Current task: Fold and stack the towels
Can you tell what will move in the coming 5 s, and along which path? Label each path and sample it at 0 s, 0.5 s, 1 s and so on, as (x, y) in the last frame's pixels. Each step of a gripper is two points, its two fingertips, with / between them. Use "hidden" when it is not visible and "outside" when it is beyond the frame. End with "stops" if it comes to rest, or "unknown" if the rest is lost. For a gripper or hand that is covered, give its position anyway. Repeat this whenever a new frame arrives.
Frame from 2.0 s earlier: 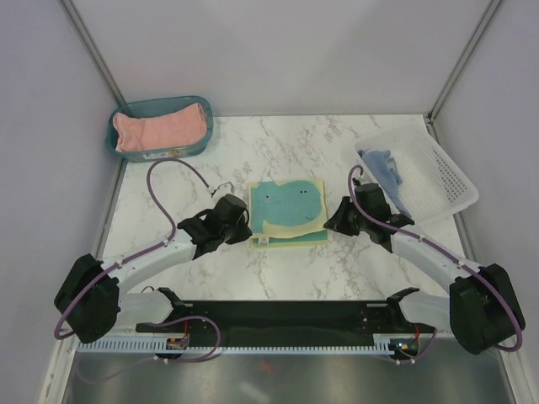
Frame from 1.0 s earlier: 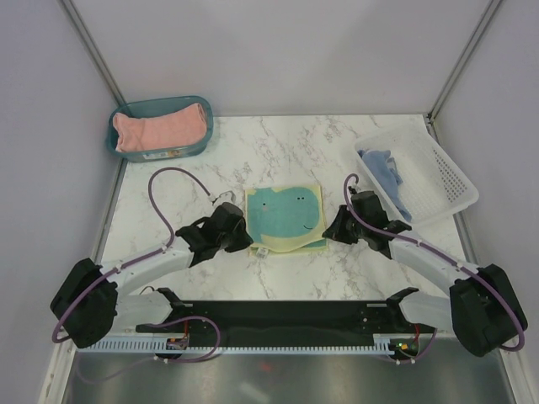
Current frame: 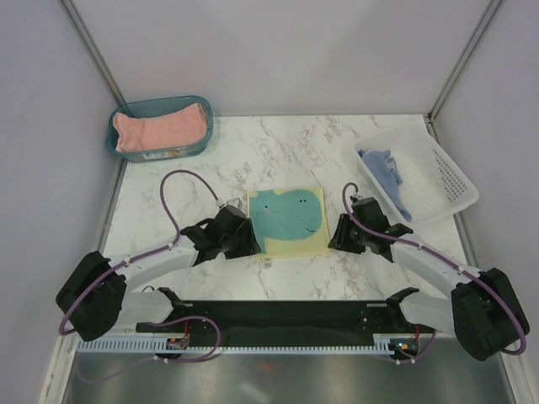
robot's left gripper: (246, 252)/(260, 249) (237, 188)/(252, 187) (244, 185)/(256, 187) (248, 190)/(257, 192) (250, 192)/(256, 194) (254, 189)/(254, 189) (253, 183)/(253, 183) (255, 190)/(255, 190) (253, 203)/(253, 203) (254, 220)/(254, 220) (256, 236)/(256, 236)
robot's right gripper: (328, 245)/(337, 247) (310, 188)/(324, 186) (314, 188)/(324, 185) (315, 191)/(320, 189) (315, 191)/(320, 190) (318, 191)/(319, 191) (321, 182)/(321, 182) (323, 188)/(323, 188) (328, 201)/(328, 201) (328, 215)/(328, 215) (331, 236)/(333, 236)

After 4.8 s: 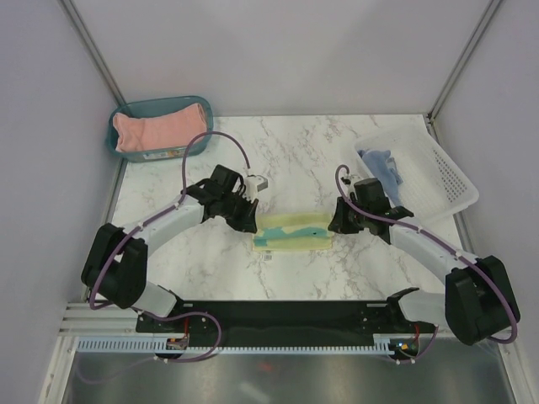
robot's left gripper: (256, 230)/(256, 230) (253, 240)/(255, 242) (246, 223)/(256, 228) (254, 237)/(262, 238) (253, 214)/(263, 215) (248, 253)/(257, 253) (244, 227)/(258, 226) (249, 237)/(262, 236) (262, 237)/(262, 237) (256, 226)/(262, 226) (251, 232)/(265, 231)
robot's right gripper: (329, 228)/(331, 228) (327, 242)/(334, 242) (328, 230)/(334, 231) (325, 245)/(330, 246) (316, 234)/(320, 236) (315, 240)/(319, 241) (313, 223)/(318, 224) (314, 209)/(323, 210) stops

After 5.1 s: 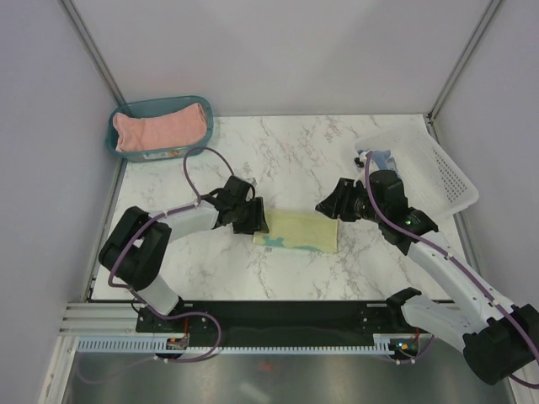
yellow and teal towel: (296, 231) (300, 228) (300, 215) (278, 182) (235, 131) (195, 123) (185, 118) (175, 123) (172, 126) (171, 127) (177, 130)
robot's left gripper: (254, 232)/(268, 231) (266, 229)/(267, 229) (268, 201)/(268, 201) (247, 171)/(247, 171) (208, 122)/(208, 122) (163, 125)/(163, 125) (152, 120)/(152, 120) (145, 130)/(145, 130) (137, 137)/(149, 133) (141, 125)/(164, 118) (189, 145)/(212, 141)
robot's right gripper: (316, 207)/(326, 208) (317, 206)/(327, 207) (317, 205)/(327, 205) (317, 199)/(330, 199) (313, 198)/(337, 198) (312, 200)/(336, 199) (311, 202)/(335, 202) (309, 200)/(333, 199) (308, 199)/(332, 199) (309, 197)/(333, 197) (322, 172)/(349, 175)

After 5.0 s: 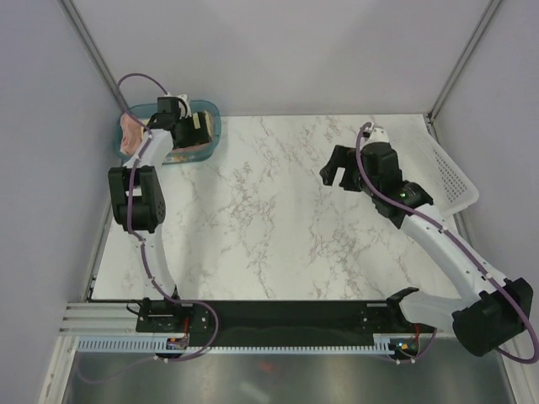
blue towel: hidden (386, 177) (386, 177) (380, 181) (350, 201) (319, 222) (294, 240) (294, 239) (294, 239) (294, 238) (294, 233)
robot's left gripper: (189, 145)/(212, 141) (247, 153)/(272, 158) (243, 157)/(266, 163) (243, 180)/(266, 185) (245, 178)/(265, 187) (226, 178)/(248, 187) (228, 210)/(250, 211) (247, 220)/(266, 219) (257, 232)/(276, 230) (257, 231)/(276, 228) (280, 196)/(287, 194)
robot's right gripper: (322, 171)/(349, 175) (362, 135)/(390, 144) (380, 139)/(407, 149) (379, 172)/(388, 175) (411, 121)/(411, 121) (381, 113)/(381, 113) (294, 217)/(297, 218) (305, 204)/(320, 206) (311, 214)/(322, 219) (307, 218)/(311, 222) (327, 199)/(327, 199)

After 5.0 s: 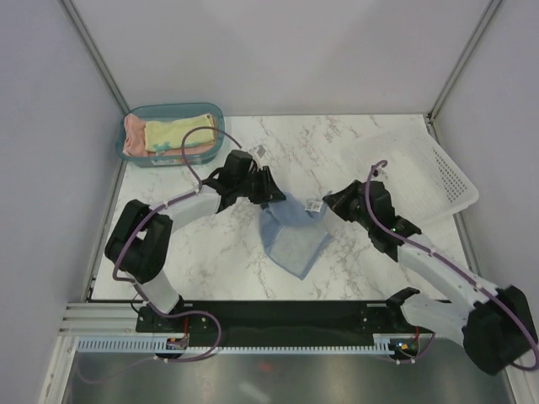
blue towel: (294, 232) (299, 236) (300, 234) (301, 233) (301, 233) (296, 236) (291, 232) (286, 231) (283, 231) stops
robot's left gripper: (280, 199)/(285, 198) (268, 218)/(284, 221) (275, 231)/(293, 232) (291, 226)/(309, 225) (298, 218)/(298, 218) (258, 218)/(258, 218) (257, 196)/(259, 196) (233, 200)/(249, 195) (234, 214)/(248, 210) (233, 215)/(246, 209) (230, 212)/(244, 205)
robot's right gripper: (325, 199)/(325, 199) (327, 198)/(327, 198) (329, 184)/(329, 184) (328, 181)/(328, 181) (336, 189)/(336, 189) (313, 219)/(314, 219) (291, 200)/(304, 200) (304, 212)/(314, 210) (292, 244)/(300, 238) (291, 258)/(299, 248) (288, 257)/(293, 250)

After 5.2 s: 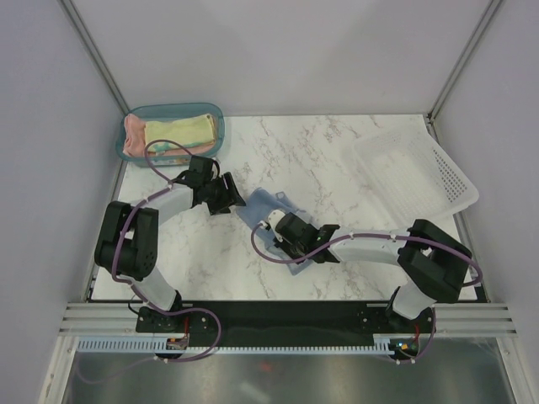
blue towel: (280, 230) (279, 230) (279, 230) (280, 231) (280, 233) (286, 233) (292, 232) stops
robot's left gripper: (230, 210)/(244, 204) (230, 210)/(244, 204) (230, 210)/(244, 204) (229, 209)/(244, 203) (229, 209)/(243, 203) (230, 209)/(244, 204) (243, 198)/(258, 201) (268, 201)/(281, 212) (263, 219)/(278, 232) (265, 223)/(280, 233) (261, 229)/(272, 236)
robot's right gripper: (291, 254)/(293, 250) (288, 253)/(292, 247) (288, 251)/(289, 250) (292, 251)/(292, 250) (291, 253)/(291, 253) (296, 240)/(296, 240) (298, 189)/(298, 189) stops

